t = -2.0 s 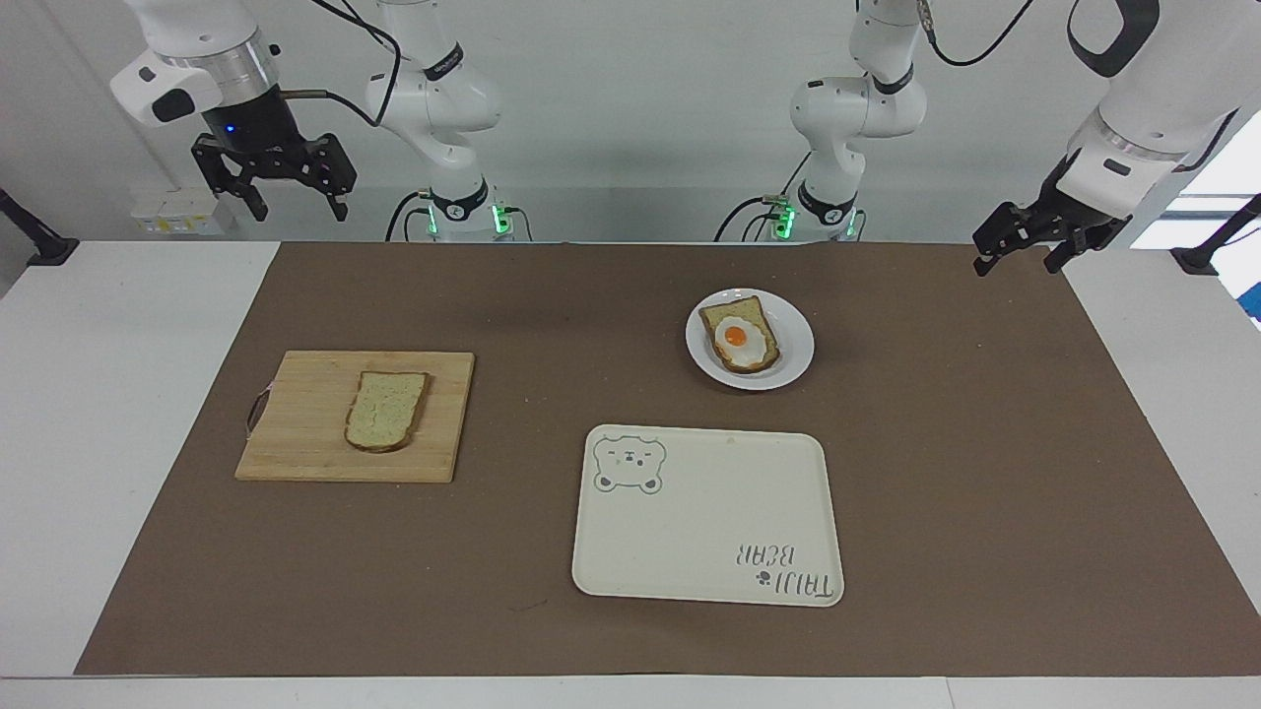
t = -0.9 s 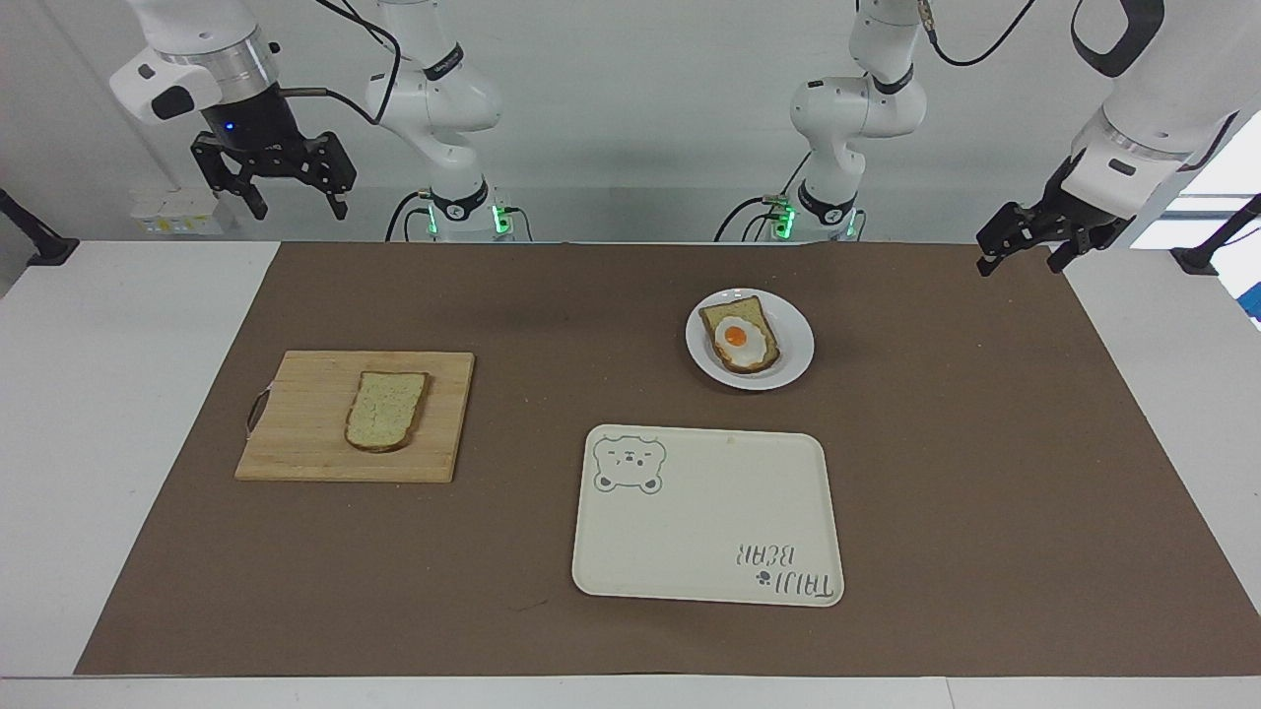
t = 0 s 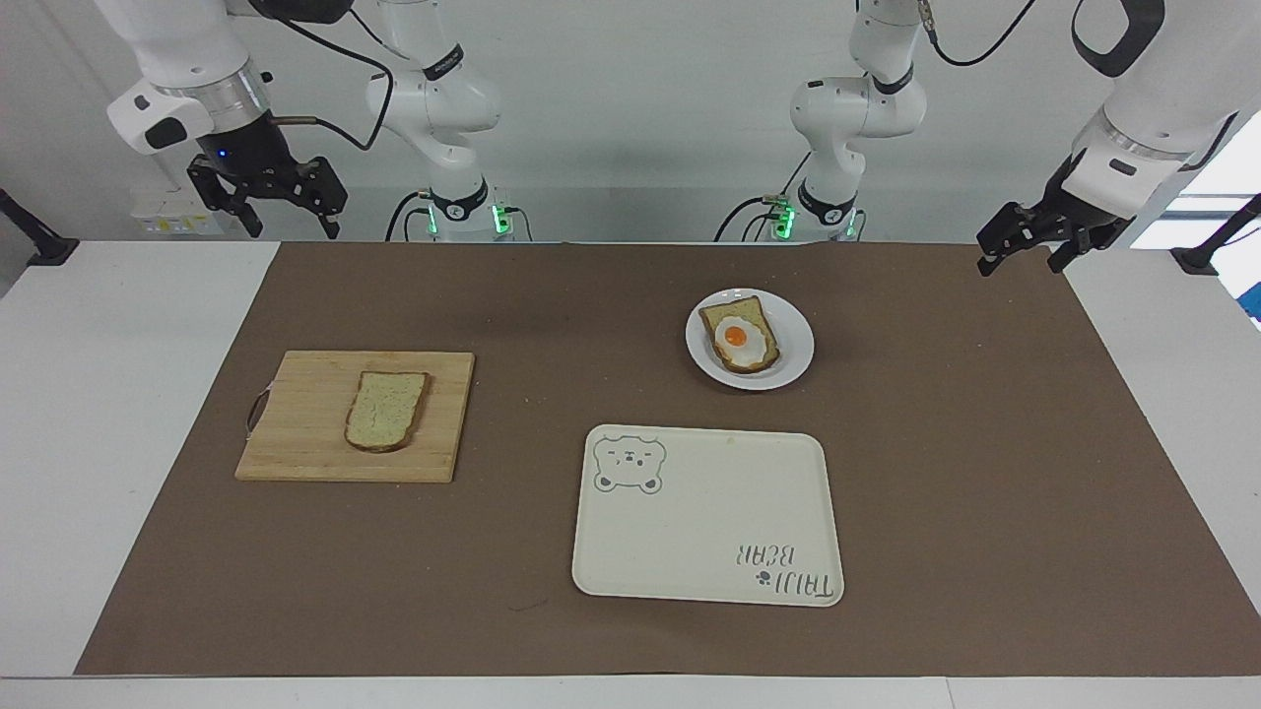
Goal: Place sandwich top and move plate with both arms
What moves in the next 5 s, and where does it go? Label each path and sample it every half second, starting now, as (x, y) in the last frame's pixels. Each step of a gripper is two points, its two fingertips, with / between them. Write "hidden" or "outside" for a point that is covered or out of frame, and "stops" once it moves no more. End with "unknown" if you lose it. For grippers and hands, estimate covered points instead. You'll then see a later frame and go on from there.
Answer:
plain bread slice: (386, 410) (386, 410) (386, 410) (386, 410) (386, 410) (386, 410) (388, 410) (391, 410) (394, 412) (396, 405) (426, 369)
robot's right gripper: (262, 239)/(334, 241) (280, 286)/(347, 287) (299, 342)/(360, 344) (317, 376)/(373, 375) (331, 403)/(384, 399) (335, 407)/(386, 404) (351, 410)/(381, 408) (361, 410)/(364, 410) (363, 411)/(366, 411) (363, 386)/(365, 385) (398, 358)/(400, 358)

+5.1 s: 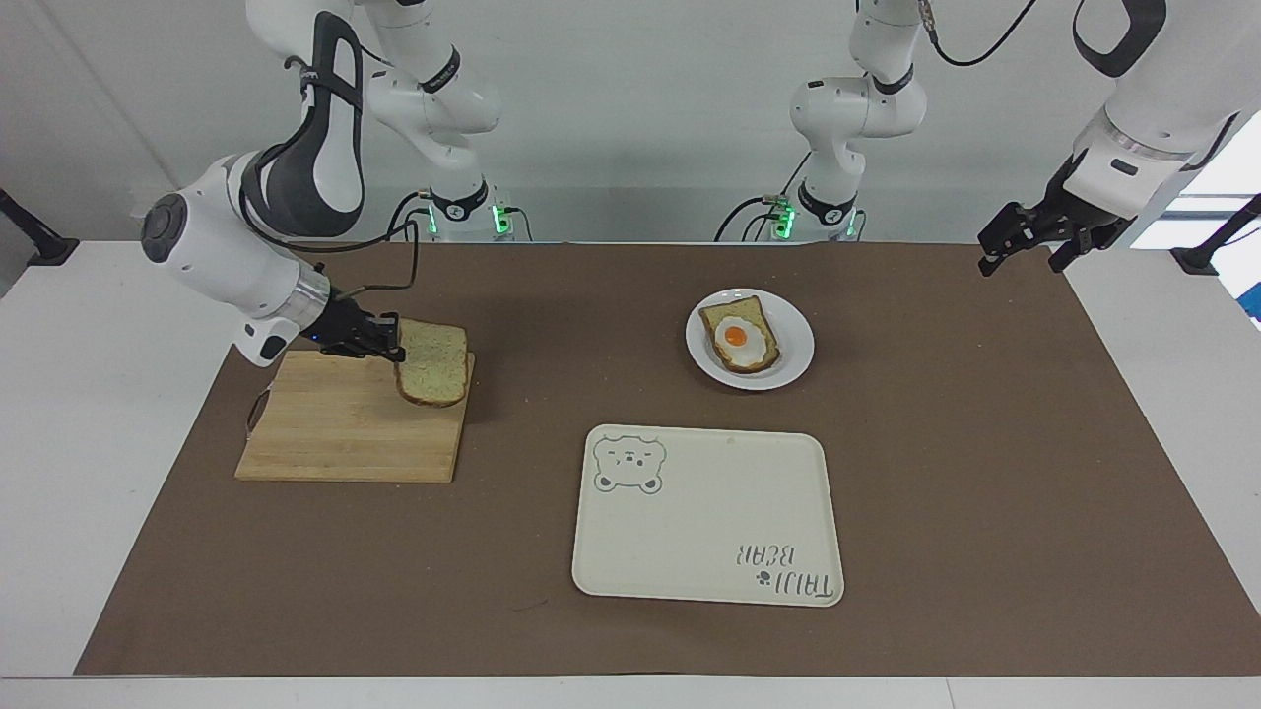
plain bread slice: (432, 362) (539, 348) (644, 331) (704, 323) (744, 319) (749, 327) stops
robot's right gripper: (406, 357)/(409, 356) (503, 344)/(505, 343) (613, 326)/(615, 326) (685, 313)/(687, 312) (725, 311)/(727, 310) (723, 322)/(725, 322) (703, 334)/(735, 326) (628, 371)/(679, 363) (523, 365)/(580, 361) (424, 325)/(485, 324) (335, 261)/(402, 260)

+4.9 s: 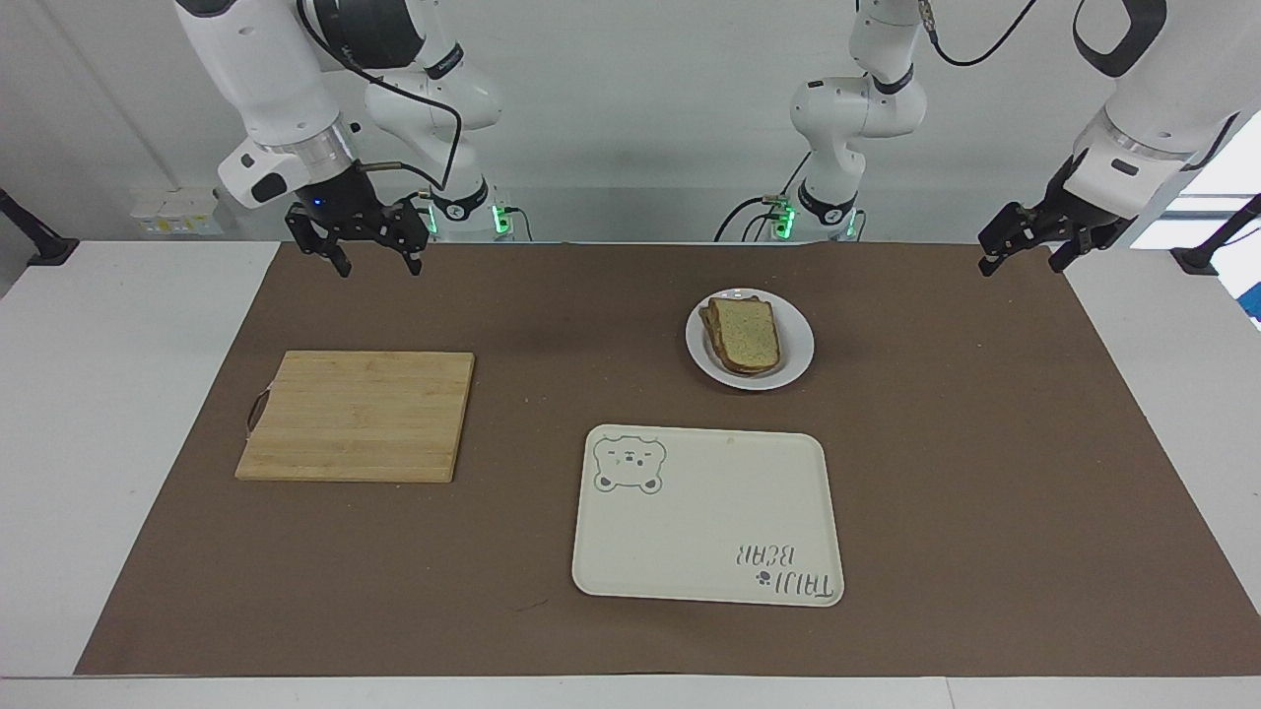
robot's left gripper: (989, 269)/(1053, 265) (989, 270)/(1053, 265) (961, 275)/(1022, 275) (892, 295)/(941, 309) (842, 309)/(880, 331) (820, 312)/(847, 336) (807, 322)/(826, 339) (788, 329)/(796, 338) (786, 332)/(787, 334) (792, 342)/(794, 343) (812, 368)/(814, 369)
robot's right gripper: (348, 271)/(414, 270) (300, 224)/(370, 225) (288, 224)/(360, 222) stops

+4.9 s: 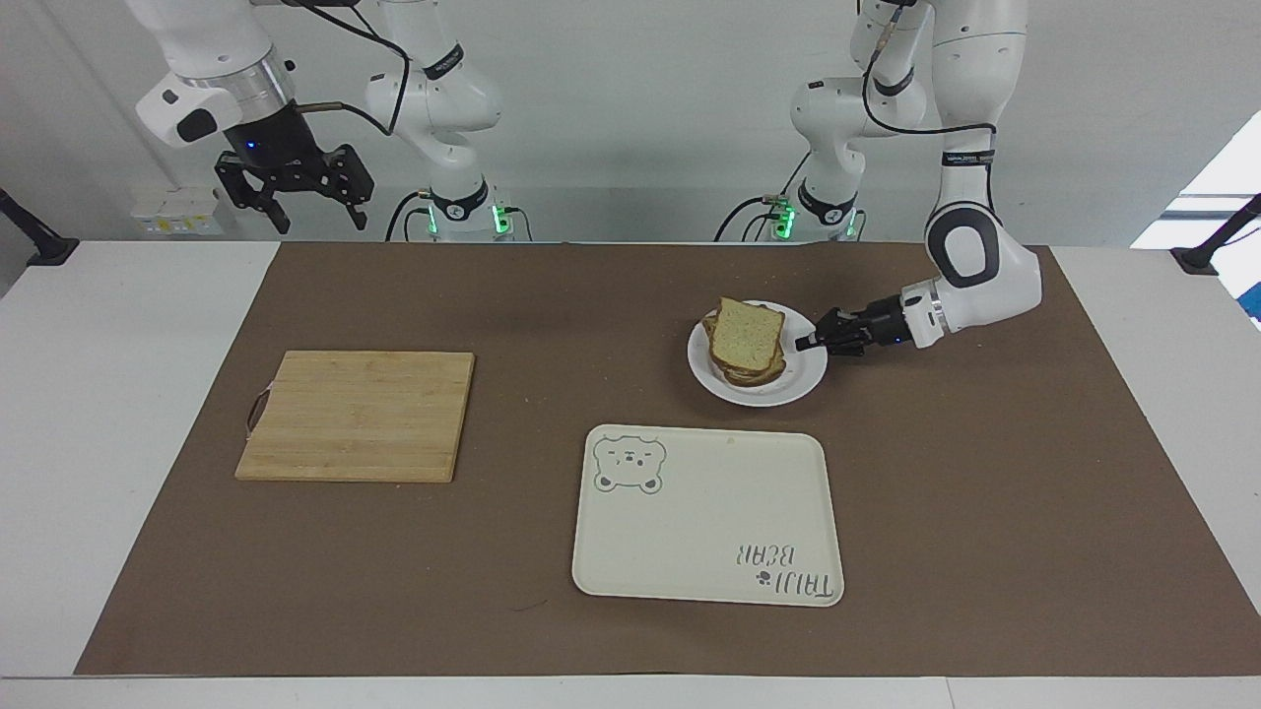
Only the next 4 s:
plain bread slice: (747, 337) (753, 407) (725, 450) (700, 492) stops
white round plate: (759, 353) (767, 425) (741, 466) (716, 505) stops
toast slice with egg topping: (745, 347) (752, 417) (725, 457) (700, 494) stops
robot's left gripper: (811, 363)/(812, 364) (813, 408)/(814, 409) (776, 455)/(778, 455) (758, 477)/(762, 478) (818, 490)/(837, 493) (868, 472)/(896, 475) (917, 433)/(965, 432) (961, 339)/(1024, 335) (980, 273)/(1048, 268)

